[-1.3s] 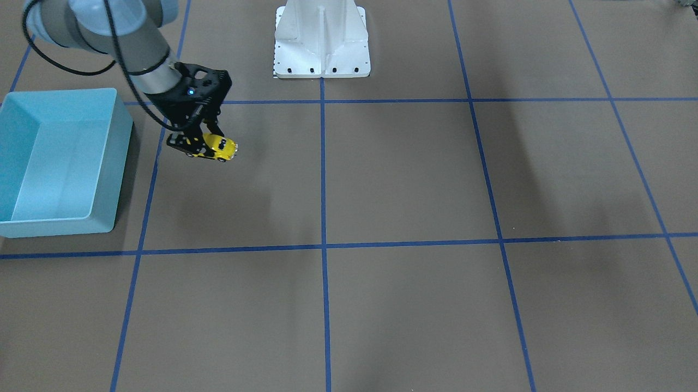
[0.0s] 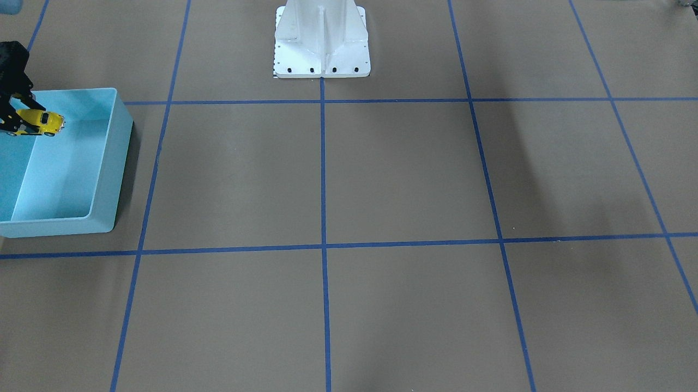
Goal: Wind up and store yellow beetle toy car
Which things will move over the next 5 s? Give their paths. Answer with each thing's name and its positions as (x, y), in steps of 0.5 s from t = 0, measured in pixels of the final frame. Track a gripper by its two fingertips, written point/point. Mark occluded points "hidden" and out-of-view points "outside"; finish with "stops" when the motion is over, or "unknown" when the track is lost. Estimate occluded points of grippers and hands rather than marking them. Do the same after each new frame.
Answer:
yellow beetle toy car: (39, 123) (45, 138) (50, 153) (56, 160) (63, 163) (69, 166) (72, 169) stops
robot's right gripper: (42, 119)/(36, 137) (41, 137)/(35, 155) (51, 145)/(45, 163) (65, 144)/(61, 161) (70, 145)/(66, 162) (71, 146)/(67, 163) (71, 138)/(65, 168) (58, 128)/(44, 166) outside outside outside

